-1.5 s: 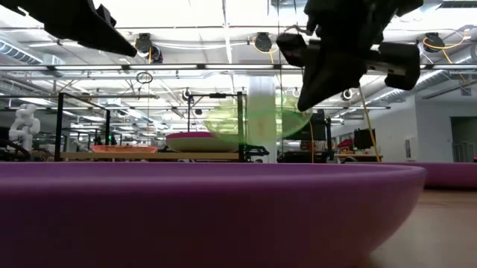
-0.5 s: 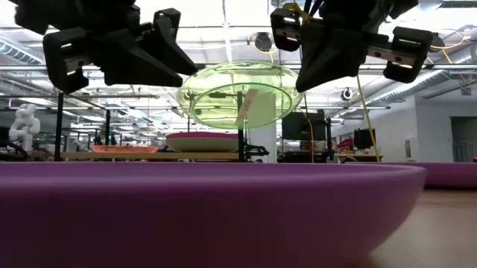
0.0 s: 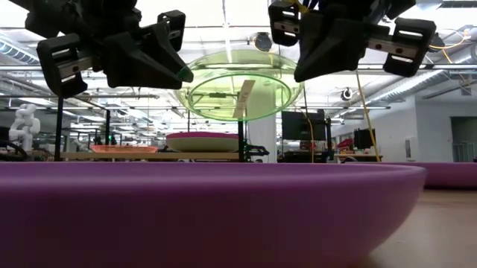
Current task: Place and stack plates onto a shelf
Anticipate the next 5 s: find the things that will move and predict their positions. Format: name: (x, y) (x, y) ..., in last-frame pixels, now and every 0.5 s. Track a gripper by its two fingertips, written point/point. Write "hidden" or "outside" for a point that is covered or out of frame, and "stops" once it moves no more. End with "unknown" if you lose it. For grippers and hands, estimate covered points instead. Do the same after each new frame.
translucent green plate: (238, 84) (238, 85) (238, 87) (238, 88) (238, 86) (238, 84) (238, 83) (237, 84) (237, 85) (227, 76) (211, 62)
robot's left gripper: (190, 78)/(180, 85) (187, 81)/(178, 87) (186, 81)/(177, 87) (187, 83)/(178, 90) (190, 86)/(181, 92) (189, 85)/(180, 91) (190, 83)/(181, 89) (187, 85)/(184, 87) (186, 86)/(185, 87) (186, 89)/(185, 90) (180, 63)/(180, 63)
robot's right gripper: (286, 72)/(286, 72) (286, 69)/(286, 69) (286, 69)/(286, 69) (283, 72)/(283, 72) (283, 72)/(283, 72) (281, 70)/(281, 70) (280, 68)/(280, 68) (280, 68)/(280, 68) (275, 63)/(274, 62) (267, 41)/(254, 42) (286, 11)/(277, 17)

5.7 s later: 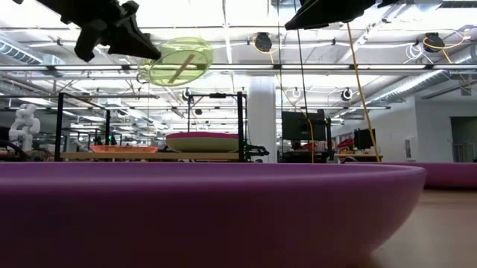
translucent green plate: (175, 62) (157, 86) (139, 102) (128, 119) (124, 129) (122, 134) (120, 135) (121, 136) (122, 137) (123, 141) (123, 147)
robot's left gripper: (159, 57)/(159, 57) (150, 80)/(150, 81) (137, 96)/(137, 96) (131, 113)/(131, 113) (130, 125)/(130, 126) (127, 127)/(128, 129) (126, 128)/(127, 129) (130, 129)/(130, 130) (130, 129)/(130, 130) (129, 127)/(132, 131) (131, 116)/(135, 119)

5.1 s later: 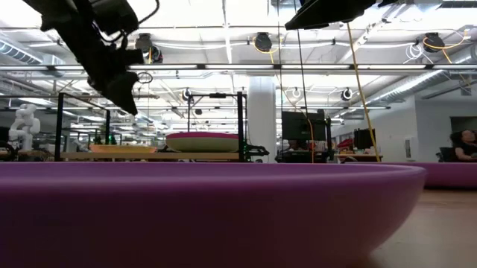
opaque purple plate: (436, 175) (436, 175) (436, 175) (436, 175) (436, 175) (436, 175) (430, 175) (394, 163) (331, 113) (291, 83) (257, 57)
robot's left gripper: (132, 113)/(135, 115) (136, 107)/(139, 107) (137, 103)/(138, 103) (141, 95)/(142, 93) (137, 86)/(136, 82) (136, 85)/(134, 81) (136, 85)/(135, 81) (138, 85)/(137, 81) (128, 94)/(127, 92) (123, 98)/(121, 97) (120, 101)/(118, 99)
robot's right gripper: (289, 24)/(282, 28) (289, 23)/(282, 29) (295, 20)/(289, 30) (334, 62)/(329, 73) (361, 111)/(357, 118) (386, 139)/(379, 140) (393, 165)/(387, 163) (396, 163)/(395, 163) (335, 102)/(335, 102) (293, 61)/(293, 61) (258, 51)/(258, 51)

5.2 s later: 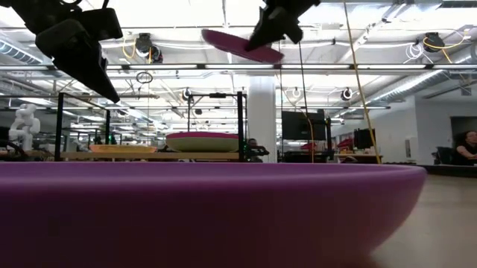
opaque purple plate: (243, 46) (213, 35) (186, 61) (192, 73) (198, 86) (202, 96) (206, 106) (207, 114) (206, 121) (206, 129) (205, 137)
robot's left gripper: (118, 102)/(116, 101) (119, 101)/(117, 100) (119, 101)/(117, 100) (119, 101)/(117, 100) (119, 101)/(117, 100) (119, 101)/(117, 100) (119, 101)/(117, 99) (119, 101)/(117, 99) (119, 101)/(117, 99) (118, 102)/(116, 100) (75, 95)/(61, 89)
robot's right gripper: (248, 47)/(248, 47) (219, 43)/(219, 43) (196, 68)/(196, 68) (201, 78)/(201, 78) (204, 85)/(204, 85) (211, 93)/(211, 93) (211, 102)/(211, 102) (212, 106)/(212, 106) (212, 107)/(213, 106) (207, 85)/(209, 84) (216, 51)/(216, 52)

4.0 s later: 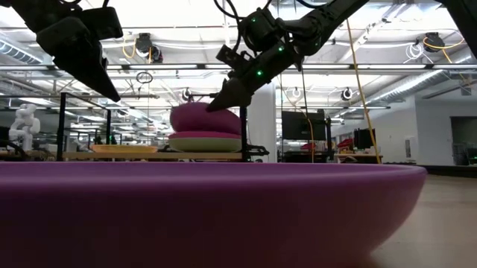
opaque purple plate: (206, 121) (206, 129) (205, 137) stops
robot's left gripper: (119, 101)/(117, 99) (118, 102)/(116, 100) (75, 95)/(61, 89) outside outside (0, 171)/outside outside (0, 183)/outside outside (24, 180)/(23, 180) (55, 140)/(54, 140)
robot's right gripper: (212, 107)/(213, 106) (207, 85)/(209, 84) (216, 51)/(216, 52) (224, 59)/(224, 60) (222, 51)/(221, 53) (221, 51)/(221, 53) (222, 51)/(221, 53) (222, 51)/(221, 53) (222, 51)/(221, 53) (222, 51)/(221, 53) (224, 55)/(224, 56)

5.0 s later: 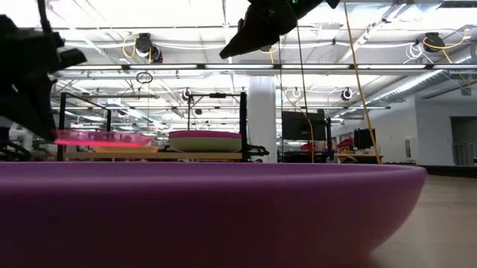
translucent pink plate: (100, 138) (114, 125) (129, 112) (125, 113) (124, 119) (123, 128) (122, 134) (123, 139) (124, 142) stops
robot's left gripper: (55, 140)/(54, 140) (99, 107)/(99, 107) (118, 111)/(118, 111) (119, 113)/(119, 113) (124, 119)/(124, 120) (122, 130)/(122, 130) (121, 135)/(121, 135) (121, 135)/(121, 137) (124, 137)/(125, 139) (124, 131)/(128, 136) (128, 129)/(132, 134)
robot's right gripper: (224, 55)/(224, 56) (232, 60)/(231, 61) (242, 56)/(241, 57) (244, 58)/(243, 59) (244, 58)/(243, 59) (244, 58)/(243, 59) (244, 58)/(243, 59) (244, 58)/(243, 59) (241, 55)/(240, 56) (238, 48)/(237, 50) (237, 42)/(236, 45)

